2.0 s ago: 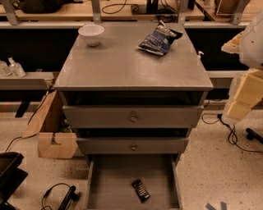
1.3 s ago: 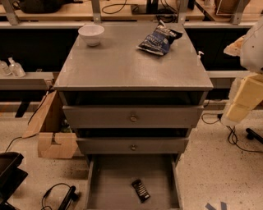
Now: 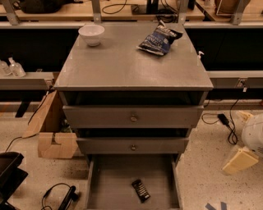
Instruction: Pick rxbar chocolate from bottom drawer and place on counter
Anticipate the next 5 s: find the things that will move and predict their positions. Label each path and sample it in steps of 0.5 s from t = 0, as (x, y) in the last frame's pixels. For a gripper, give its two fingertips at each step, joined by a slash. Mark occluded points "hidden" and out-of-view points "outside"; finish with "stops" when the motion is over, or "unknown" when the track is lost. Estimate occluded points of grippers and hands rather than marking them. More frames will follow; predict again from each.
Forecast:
robot gripper with yellow fingers: (237, 113)/(224, 172) (234, 111)/(221, 169) (232, 112)/(218, 169) (217, 126)/(202, 174) (203, 137)/(185, 176) (195, 141)/(177, 175) (194, 146)/(171, 178) (186, 156)/(165, 185) (174, 166)/(156, 194) (163, 168)/(146, 195) (158, 170)/(141, 196)

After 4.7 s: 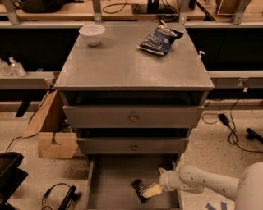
robot gripper with yellow fingers: (160, 169)/(143, 196) (157, 170)/(141, 196) (155, 171)/(138, 197) (153, 173)/(136, 199) (151, 178)/(135, 204) (150, 181)/(134, 207) (150, 182)/(134, 205) (150, 182)/(135, 203) (146, 185)/(137, 199) (144, 187)/(138, 196) (144, 187)/(138, 196)

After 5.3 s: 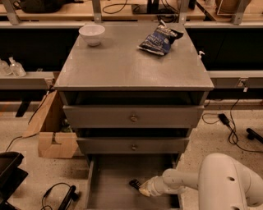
black rxbar chocolate bar: (139, 187) (146, 173) (154, 161) (160, 152) (166, 143) (168, 139) (171, 136) (171, 100) (165, 56) (156, 47) (154, 47)
robot gripper with yellow fingers: (141, 186)/(139, 190) (148, 170)/(147, 174) (157, 157)/(156, 161) (164, 148)/(162, 152) (170, 139)/(168, 143) (173, 136)/(171, 140) (176, 132)/(174, 137) (176, 95)/(174, 100) (169, 51)/(168, 55) (160, 42)/(159, 46) (157, 41)/(156, 46)

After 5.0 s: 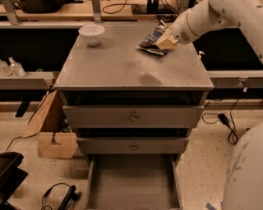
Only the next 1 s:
black rxbar chocolate bar: (154, 47) (154, 52) (156, 69)
robot gripper with yellow fingers: (157, 41)/(156, 46) (157, 39)/(154, 48) (159, 35)/(150, 57)

